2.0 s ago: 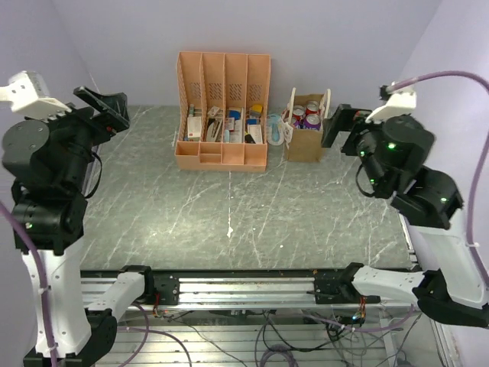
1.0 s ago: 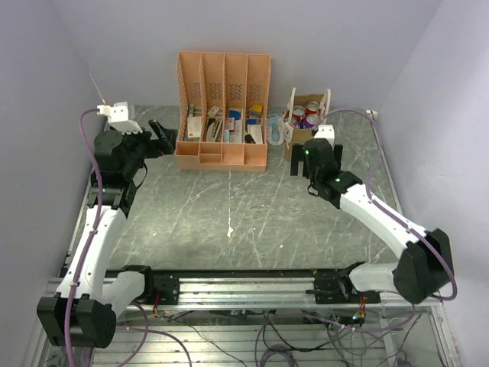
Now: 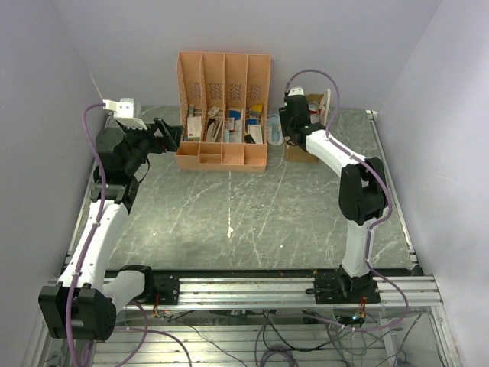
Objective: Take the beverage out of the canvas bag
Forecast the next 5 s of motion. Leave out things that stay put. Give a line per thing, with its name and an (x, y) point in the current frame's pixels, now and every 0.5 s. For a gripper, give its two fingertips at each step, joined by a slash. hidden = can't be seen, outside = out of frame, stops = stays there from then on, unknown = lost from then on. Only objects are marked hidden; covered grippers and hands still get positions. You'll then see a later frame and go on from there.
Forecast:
brown canvas bag: (305, 131) (311, 139) (313, 166) (298, 196) (281, 206) (276, 209) (276, 209) (275, 210) stops
red cola can: hidden hidden hidden (292, 183) (272, 193) (267, 196) stops
red cola can: (313, 112) hidden hidden (307, 178) (289, 187) (284, 189) (284, 190) (284, 190) (284, 191) (285, 191) hidden
purple soda can: (312, 125) hidden hidden (305, 195) (288, 205) (283, 207) stops
robot's left gripper: (159, 125)/(183, 127) (160, 126)/(184, 128) (160, 126)/(184, 127) (164, 127)/(187, 128) (174, 132)/(196, 134) (227, 151)/(244, 162) (250, 173)/(266, 187) (251, 178)/(268, 195) (252, 186)/(267, 200) (247, 189)/(249, 191) (244, 189)/(245, 190)
robot's right gripper: (289, 129)/(301, 127) (301, 142)/(303, 141) (313, 176)/(315, 176) (273, 208)/(275, 208) (241, 235)/(255, 224) (254, 222)/(275, 211) (273, 222)/(283, 219) (272, 233)/(277, 232) (267, 235)/(271, 234) (269, 226)/(276, 225) (273, 198)/(283, 196)

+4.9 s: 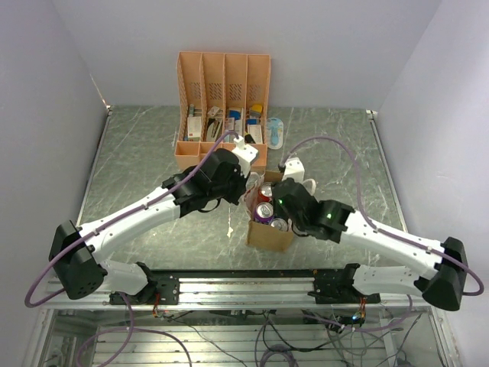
red cola can: (266, 196) (265, 196) (265, 196) (265, 196) (264, 195) (264, 194) (263, 193) (265, 190) (267, 174) (291, 144) (334, 152)
robot's left gripper: (244, 189)/(245, 190) (241, 189)/(242, 189) (241, 188)/(242, 189) (238, 186)/(239, 187) (234, 184)/(235, 185) stops
robot's right gripper: (273, 199)/(282, 197) (265, 190)/(278, 186) (261, 192)/(278, 186) (259, 193)/(276, 186) (255, 194)/(275, 186) (257, 193)/(273, 186) (260, 186)/(276, 179) (261, 183)/(278, 177) (265, 165)/(283, 159) (287, 137)/(309, 134) (331, 138)/(351, 141)

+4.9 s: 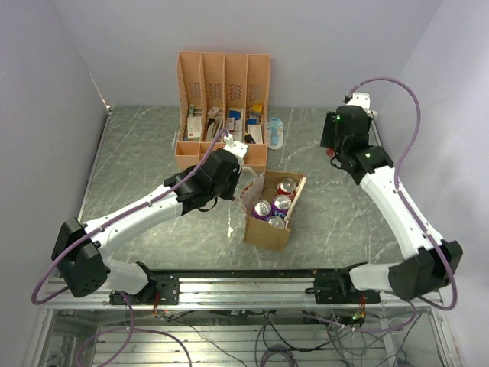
red cola can: (335, 149) (327, 172) (321, 168) stops
robot's right gripper: (329, 134)/(350, 137) (321, 162)/(339, 164) (316, 158)/(333, 159) (314, 164)/(331, 164) (313, 164)/(332, 165) (315, 156)/(338, 158) (301, 143)/(325, 144) (267, 185)/(287, 179) (285, 206)/(306, 203) (281, 202)/(302, 200) (275, 186)/(297, 188)

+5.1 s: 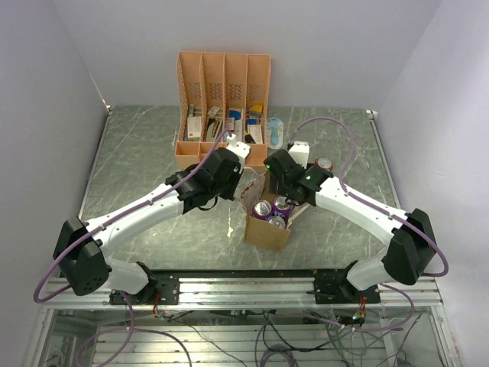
red cola can: (285, 192) (285, 192) (285, 192) (285, 190) (282, 184) (280, 182) (302, 153) hidden hidden (344, 167) (338, 171)
robot's right gripper: (277, 186)/(299, 188) (278, 186)/(299, 191) (279, 188)/(296, 194) (281, 185)/(299, 191) (282, 175)/(299, 182) (280, 175)/(297, 180) (299, 140)/(319, 146) (348, 121)/(365, 134) (357, 142)/(366, 158) (348, 159)/(355, 175) (339, 161)/(347, 175)

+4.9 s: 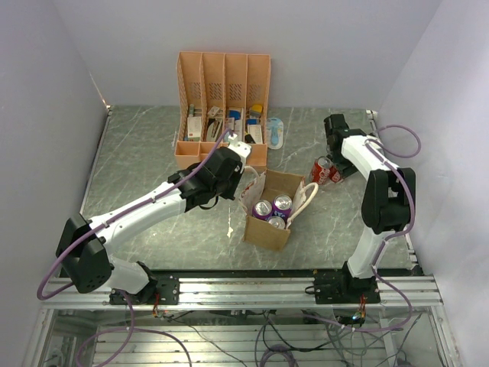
robot's right gripper: (340, 161)/(348, 175) (336, 161)/(344, 175) (334, 158)/(345, 177) (338, 148)/(356, 167) (316, 148)/(343, 156) (255, 184)/(282, 178) (268, 192)/(297, 192) (269, 198)/(297, 204) (268, 204)/(295, 210) (273, 204)/(291, 209) (273, 196)/(292, 202)

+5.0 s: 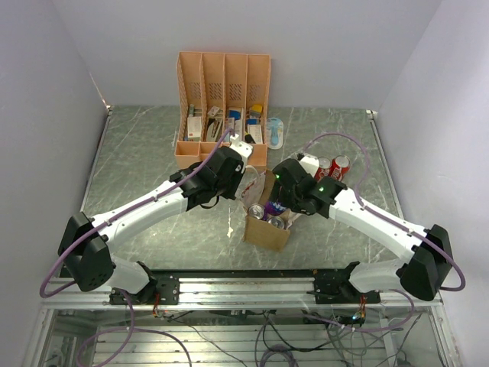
purple soda can: (277, 205) (271, 198) (265, 181) (284, 151) hidden (372, 158) (360, 171) (356, 170) stops
robot's right gripper: (273, 196)/(291, 202) (267, 190)/(284, 195) (260, 175)/(278, 179) (282, 145)/(302, 151) (352, 127)/(370, 139) (373, 149)/(384, 164) (360, 163)/(370, 177) (354, 162)/(364, 175) (353, 162)/(364, 175) (352, 151)/(368, 171) (347, 142)/(368, 159)

